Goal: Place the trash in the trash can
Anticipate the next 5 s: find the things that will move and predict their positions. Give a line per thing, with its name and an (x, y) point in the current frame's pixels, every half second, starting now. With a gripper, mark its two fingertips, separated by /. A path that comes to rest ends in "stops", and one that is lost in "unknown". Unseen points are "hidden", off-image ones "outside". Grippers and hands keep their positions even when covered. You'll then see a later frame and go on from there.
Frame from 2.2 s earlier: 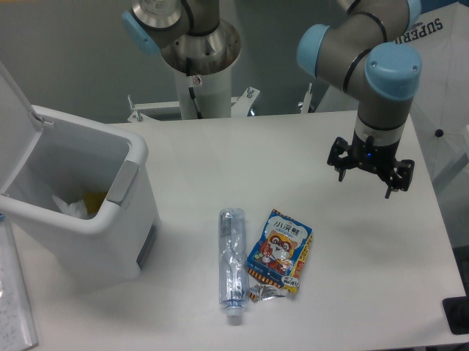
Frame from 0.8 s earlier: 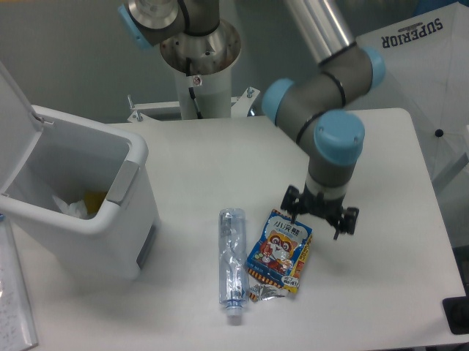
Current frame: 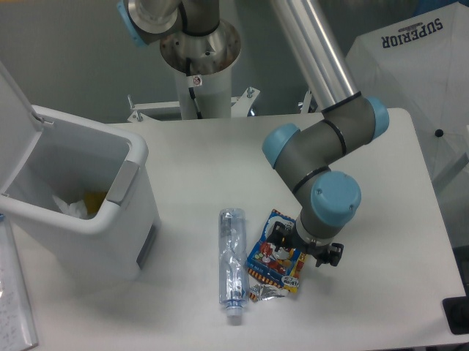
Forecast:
colorful snack wrapper: (279, 253) (279, 253) (273, 254) (276, 254) (293, 248) (303, 251) (291, 238) (241, 208) (164, 180) (91, 175) (62, 173)
gripper: (317, 262)/(279, 248) (307, 273)/(269, 260) (292, 270)/(271, 263) (283, 264)/(283, 264) (300, 258)/(300, 258) (317, 262)/(317, 262) (301, 242)/(301, 242) (247, 196)/(247, 196) (161, 173)/(161, 173) (71, 163)/(71, 163) (35, 168)/(35, 168)

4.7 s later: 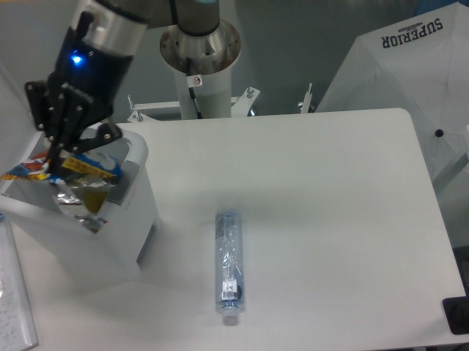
colorful snack wrapper: (70, 175) (57, 171) (74, 191) (84, 203) stops
gripper: (49, 168)/(49, 168) (35, 165)/(35, 164) (58, 169)/(29, 149) (133, 177)/(79, 149) (281, 237)/(228, 222) (306, 272)/(262, 266) (284, 287)/(242, 281) (274, 297)/(233, 293) (258, 311)/(216, 309) (245, 311)/(208, 308) (237, 311)/(214, 308)

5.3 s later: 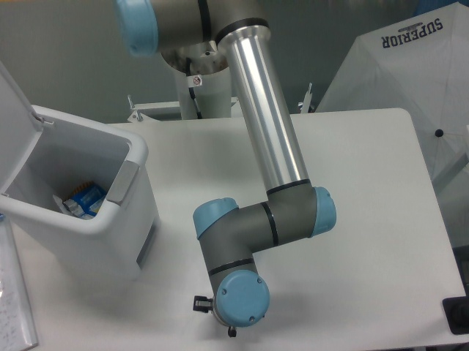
clear plastic bottle: hidden hidden (246, 258) (235, 264) (196, 244) (114, 169) (59, 120) (55, 140) (51, 161) (69, 185) (88, 205)
gripper: (235, 311)/(216, 309) (229, 309)/(220, 309) (246, 314)/(239, 314) (255, 299)/(246, 298) (201, 267)/(190, 262) (95, 149)/(83, 140) (4, 40)/outside (0, 94)/outside (10, 146)/(2, 139) (43, 183)/(23, 164) (62, 186)/(15, 142)

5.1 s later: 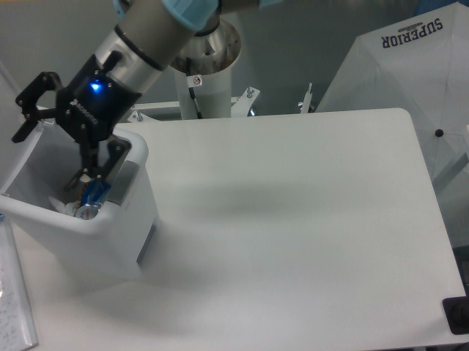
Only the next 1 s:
gripper: (63, 186)/(16, 142) (199, 192)/(142, 157) (332, 209)/(280, 192)

